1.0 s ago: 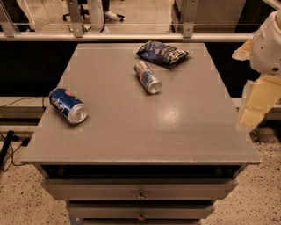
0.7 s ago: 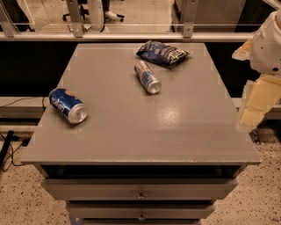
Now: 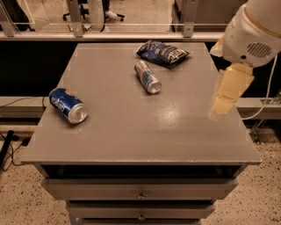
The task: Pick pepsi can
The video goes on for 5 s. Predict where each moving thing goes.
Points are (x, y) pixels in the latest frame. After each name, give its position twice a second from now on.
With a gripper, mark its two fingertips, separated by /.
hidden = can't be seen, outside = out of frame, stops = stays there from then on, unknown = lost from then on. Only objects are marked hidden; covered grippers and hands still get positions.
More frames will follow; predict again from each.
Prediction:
blue Pepsi can: (68, 105) (68, 105) (68, 105) (68, 105) (68, 105) (68, 105) (68, 105) (68, 105) (68, 105) (70, 103) (76, 94)
robot gripper: (214, 118)/(212, 53) (168, 99)/(178, 45) (138, 86)/(158, 39) (102, 82)/(142, 47) (76, 80)/(125, 57) (65, 85)/(118, 68) (59, 95)/(113, 80) (50, 99)/(106, 83) (43, 107)/(99, 87) (43, 108)/(95, 86) (55, 101)/(95, 82)

